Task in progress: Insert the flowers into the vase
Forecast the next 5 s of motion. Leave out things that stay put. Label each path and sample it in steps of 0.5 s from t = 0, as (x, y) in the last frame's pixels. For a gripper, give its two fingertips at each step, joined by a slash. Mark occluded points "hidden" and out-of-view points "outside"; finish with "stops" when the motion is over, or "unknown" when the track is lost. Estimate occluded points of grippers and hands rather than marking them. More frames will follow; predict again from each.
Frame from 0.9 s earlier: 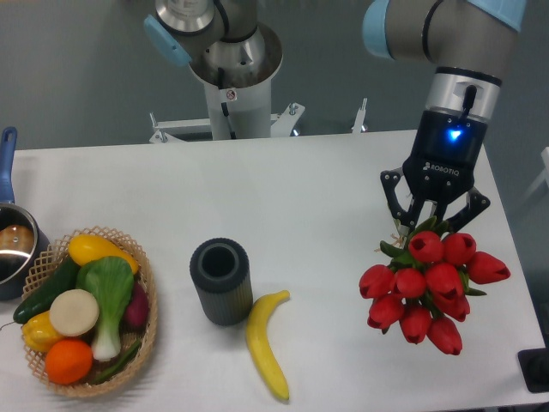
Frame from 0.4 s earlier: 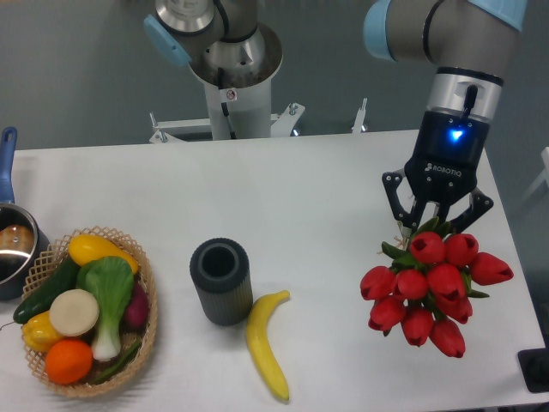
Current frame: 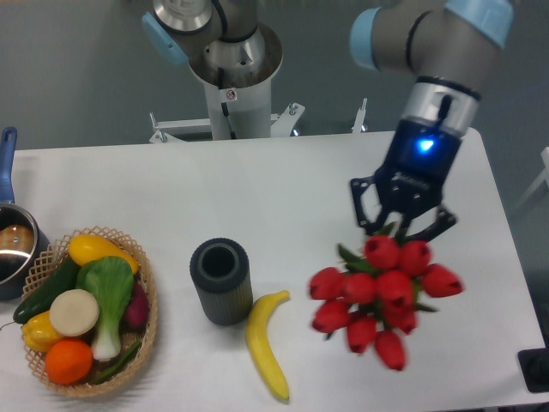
red tulip bouquet: (381, 290) (256, 288) (223, 249) (190, 211) (188, 203) (198, 210) (208, 226) (210, 236) (212, 243) (214, 247) (215, 247)
gripper: (405, 265)/(387, 259) (282, 282)/(266, 270) (229, 267)/(217, 253) (213, 246)/(202, 232) (205, 238)/(195, 224) (211, 240)/(201, 225) (217, 253)/(207, 239) (218, 261)/(208, 247) (220, 266)/(210, 253) (227, 269)/(216, 255) (228, 270)/(217, 257)

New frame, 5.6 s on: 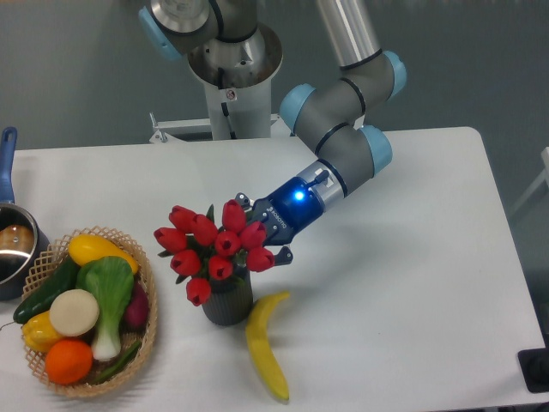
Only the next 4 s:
red tulip bouquet: (215, 248) (226, 246) (232, 241) (218, 250) (214, 251) (211, 245) (206, 244) stops
yellow banana: (263, 343) (263, 343) (263, 343) (263, 343) (263, 343) (263, 343) (260, 349) (252, 361) (245, 370)
gripper: (225, 269)/(214, 255) (233, 271)/(218, 251) (234, 271)/(217, 250) (237, 272)/(216, 246) (240, 273)/(214, 241) (249, 270)/(214, 228) (265, 260)/(228, 222) (329, 225)/(284, 199) (438, 154)/(382, 148)

